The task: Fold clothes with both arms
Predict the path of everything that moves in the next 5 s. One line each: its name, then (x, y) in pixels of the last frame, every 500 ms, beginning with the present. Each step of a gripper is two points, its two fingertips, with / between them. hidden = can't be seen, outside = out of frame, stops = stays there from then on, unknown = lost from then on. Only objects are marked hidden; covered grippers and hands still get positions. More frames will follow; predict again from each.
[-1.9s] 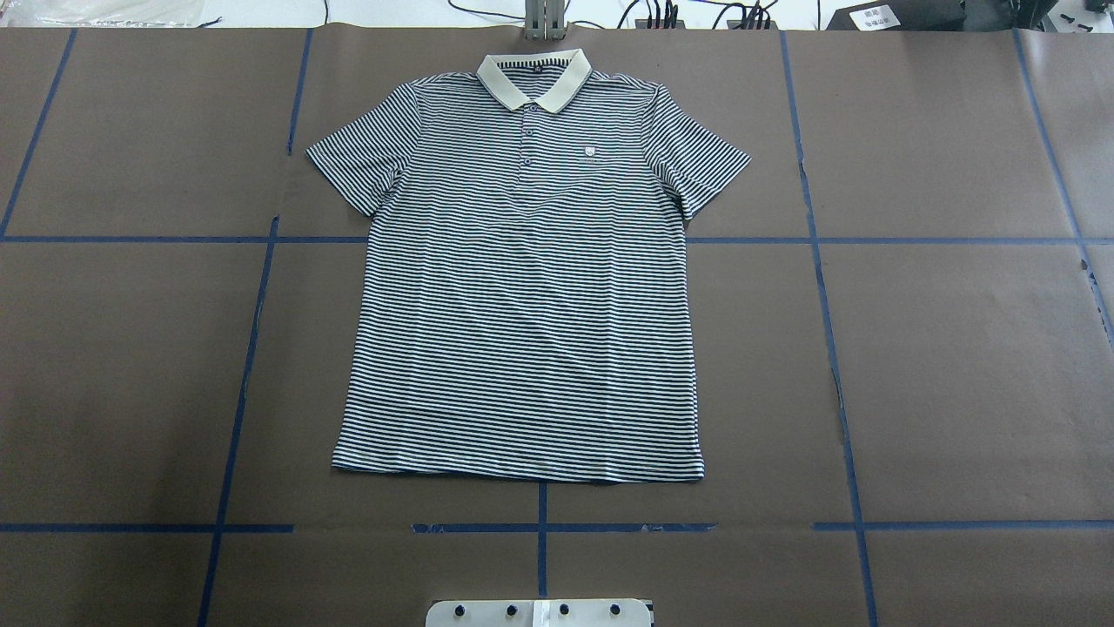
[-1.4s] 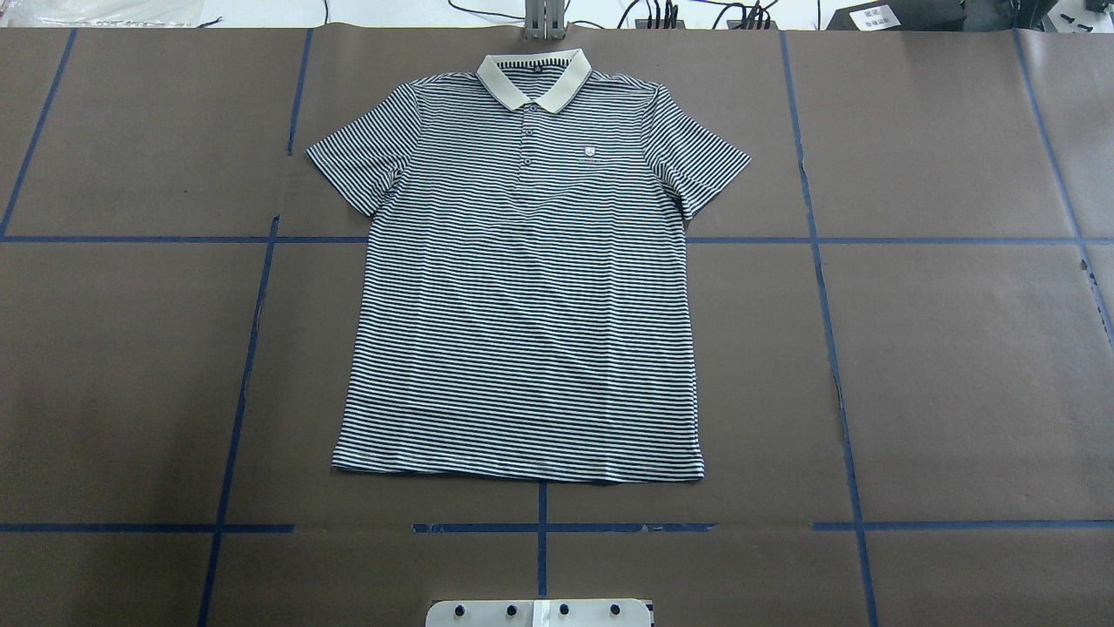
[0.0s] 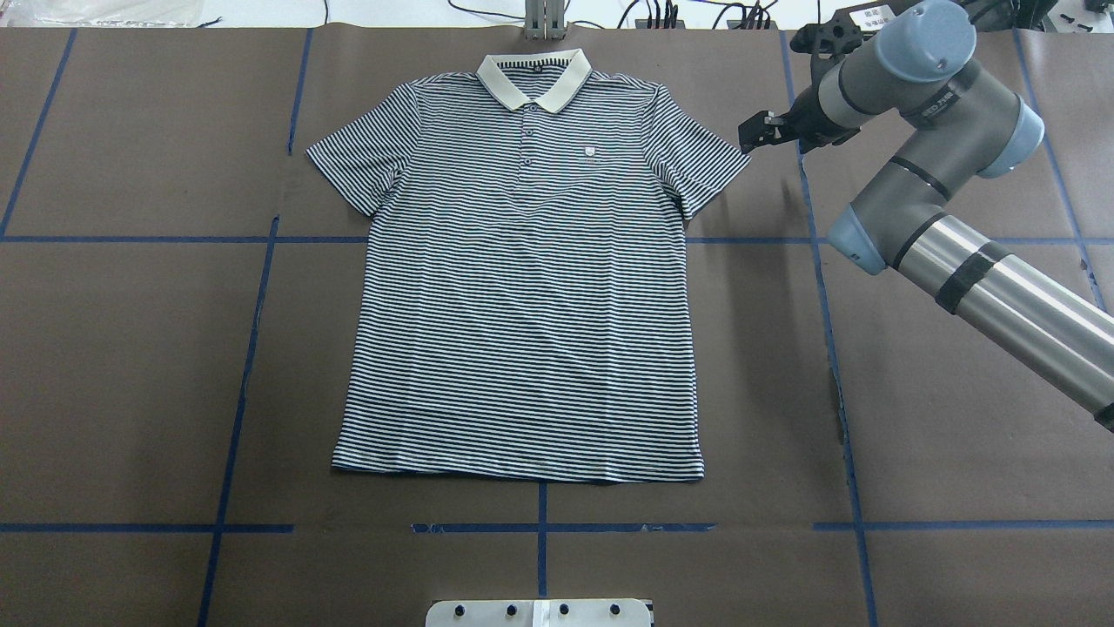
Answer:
robot's left gripper: outside outside outside outside outside outside outside outside outside (87, 62)/(153, 76) (208, 90)/(270, 84)
robot's right gripper: (748, 149)/(802, 149) (725, 158)/(775, 156) (726, 163)/(771, 162) (729, 163)/(759, 162) (731, 154)/(732, 154) (675, 134)/(676, 133) (607, 145)/(608, 145) (587, 150)/(588, 149) (575, 149)/(602, 144) (570, 133)/(631, 129) (593, 157)/(657, 163)

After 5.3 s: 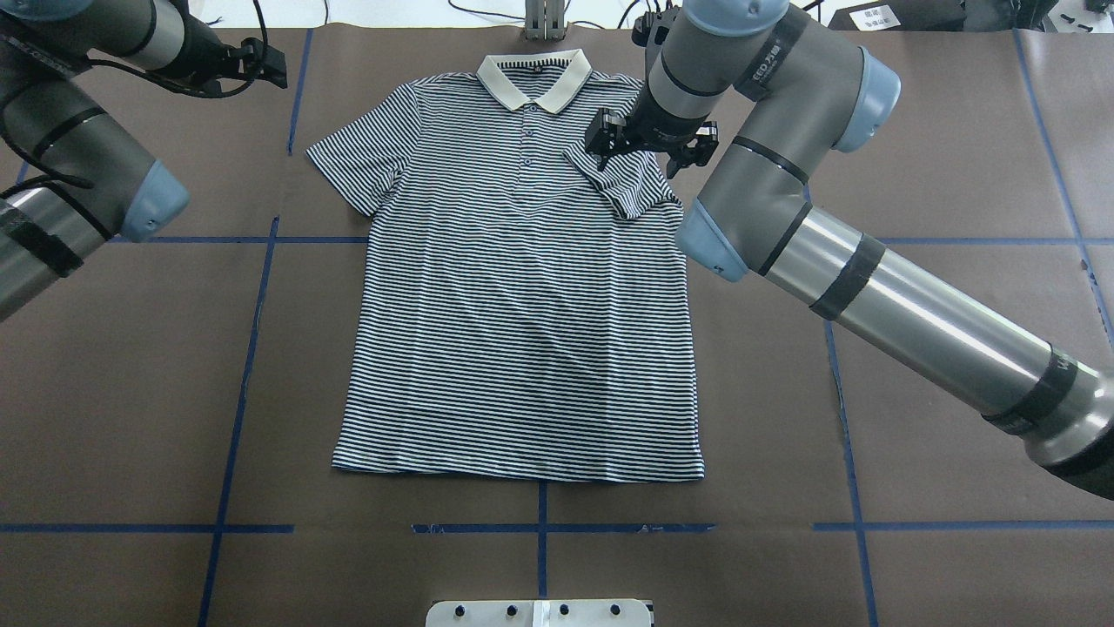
robot's left gripper: (233, 96)/(292, 87) (281, 130)/(337, 120) (293, 149)/(347, 141) (297, 151)/(346, 144) (303, 152)/(341, 146) (316, 150)/(333, 147) (339, 136)/(340, 136) (390, 113)/(391, 113) (455, 126)/(456, 125) (472, 130)/(473, 130) (469, 134)/(494, 125)

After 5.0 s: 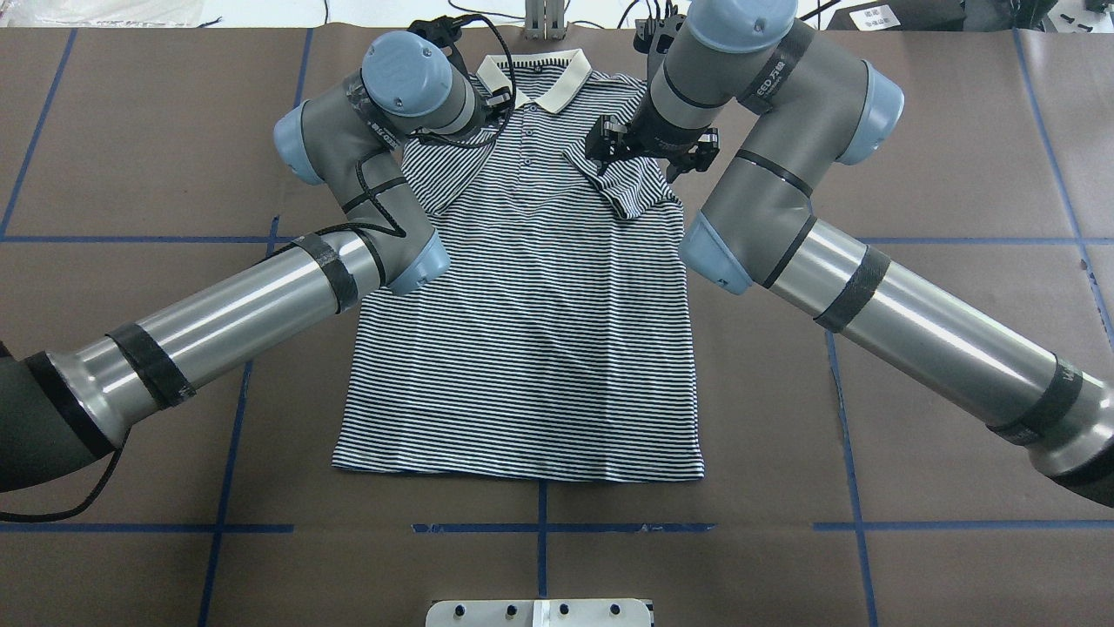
robot's left gripper: (470, 134)/(493, 125) (453, 143)/(508, 127) (369, 168)/(432, 164) (324, 186)/(391, 187) (325, 183)/(392, 184) (324, 182)/(392, 182) (323, 181)/(391, 181) (322, 182)/(390, 182) (323, 183)/(390, 183) (306, 220)/(372, 210) (311, 392)/(376, 364)
robot's right gripper: (602, 171)/(665, 177) (613, 189)/(676, 197) (663, 295)/(727, 306) (657, 426)/(721, 439) (666, 459)/(730, 473) (671, 467)/(728, 478) (670, 469)/(719, 479) (681, 468)/(704, 473) (684, 461)/(686, 462) (674, 446)/(676, 446) (670, 442)/(672, 443)

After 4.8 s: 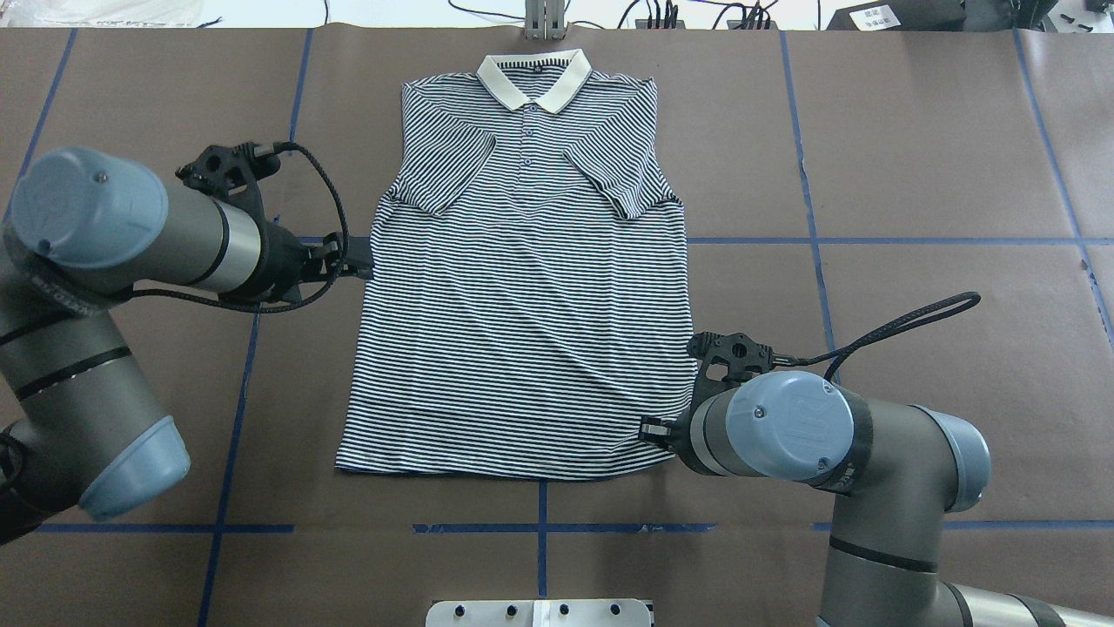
striped polo shirt: (526, 286) (526, 286) (526, 286) (526, 286) (526, 286) (526, 286) (525, 286) (525, 290) (529, 316) (537, 361) (538, 340)
robot's left gripper: (306, 335)/(371, 311) (319, 475)/(382, 442) (315, 489)/(376, 457) (314, 481)/(370, 451) (317, 477)/(368, 449) (322, 473)/(368, 448) (344, 462)/(351, 458) (353, 456)/(354, 455) (351, 471)/(353, 470) (349, 540)/(352, 539) (355, 498)/(357, 497)
robot's right gripper: (672, 443)/(673, 443) (667, 443)/(669, 443) (666, 441)/(668, 442) (666, 442)/(668, 442) (666, 441)/(668, 442) (666, 440)/(668, 440) (666, 440)/(668, 440) (671, 443)/(673, 443) (718, 477)/(720, 477) (749, 532)/(751, 532) (709, 438)/(711, 439)

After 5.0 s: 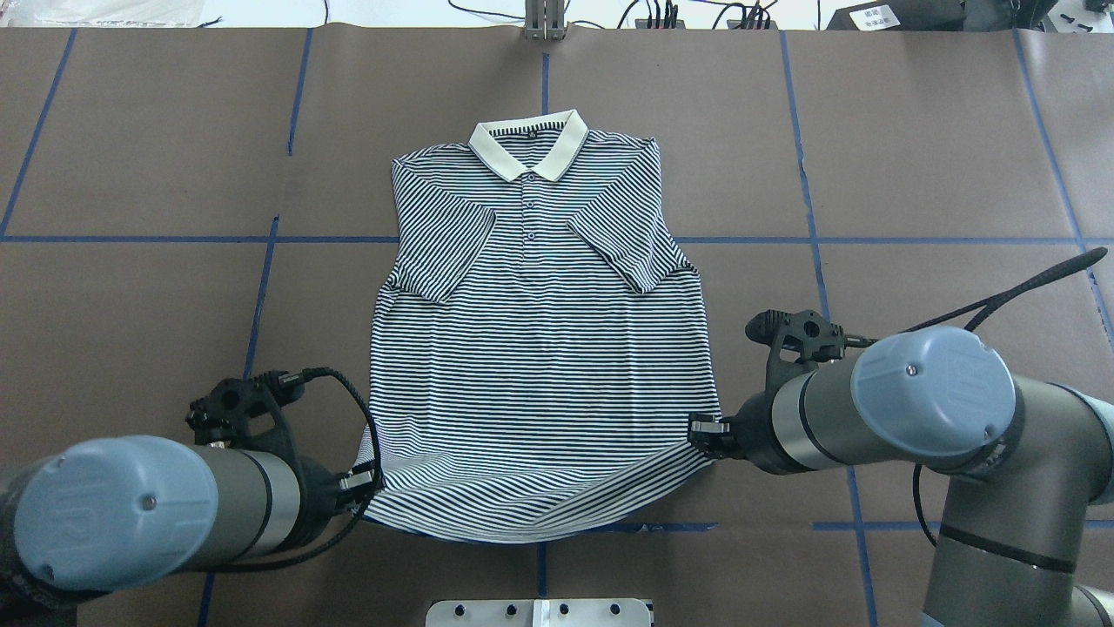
striped polo shirt: (538, 341) (536, 282) (531, 253) (526, 239) stops
robot's left gripper: (356, 502)/(358, 501) (344, 342)/(347, 341) (344, 233)/(345, 232) (346, 167)/(348, 166) (359, 156)/(361, 156) (364, 153)/(365, 153) (365, 153)/(373, 149) (349, 159)/(388, 140) (348, 157)/(403, 130) stops
robot's right gripper: (709, 442)/(711, 442) (706, 292)/(708, 292) (686, 203)/(688, 204) (664, 152)/(665, 152) (668, 127)/(670, 128) (667, 128)/(669, 128) (656, 137)/(658, 137) (636, 134)/(677, 143) (645, 196)/(702, 207) (660, 263)/(716, 270) (664, 280)/(709, 285)

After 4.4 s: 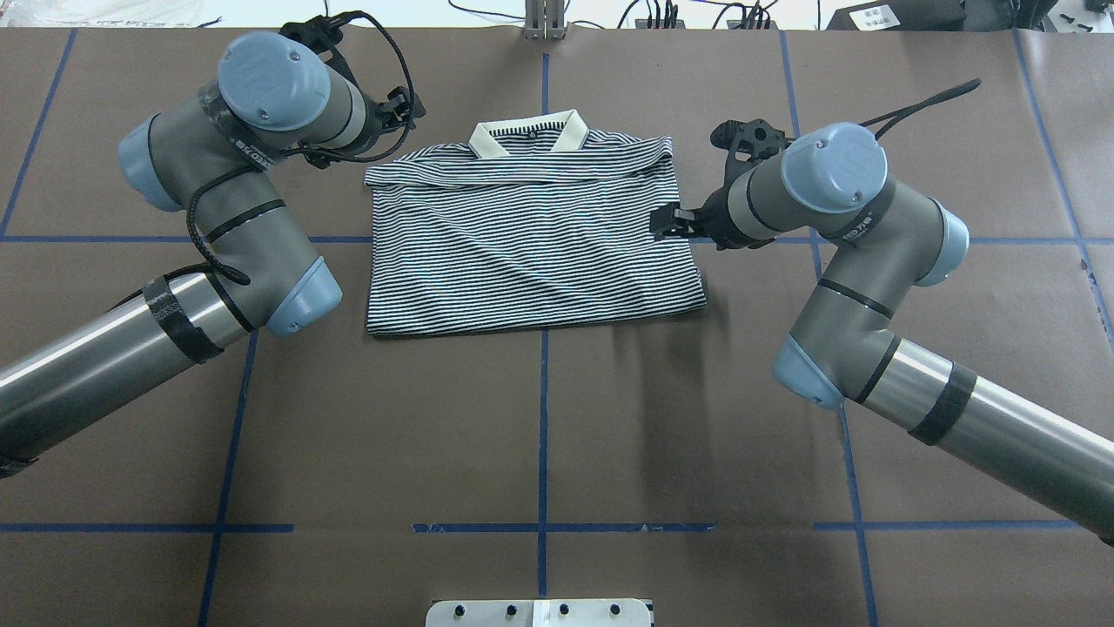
striped polo shirt: (531, 233) (531, 233) (531, 233) (531, 233) (531, 233) (531, 233) (551, 254) (608, 329) (653, 396) (681, 444) (682, 446)
robot's left gripper: (353, 154)/(409, 125) (351, 155)/(407, 126) (350, 155)/(406, 127) (348, 156)/(404, 128) (349, 156)/(405, 128) (349, 156)/(405, 128) (351, 154)/(408, 126) (351, 155)/(408, 126) (350, 170)/(408, 141) (353, 175)/(411, 146) (401, 263)/(462, 235)
robot's right gripper: (661, 257)/(717, 265) (663, 279)/(709, 284) (667, 285)/(713, 290) (669, 294)/(715, 299) (677, 300)/(705, 303) (690, 302)/(692, 302) (706, 326)/(707, 327) (758, 462)/(760, 462) (815, 584)/(817, 584) (803, 611)/(828, 613) (718, 514)/(790, 529)

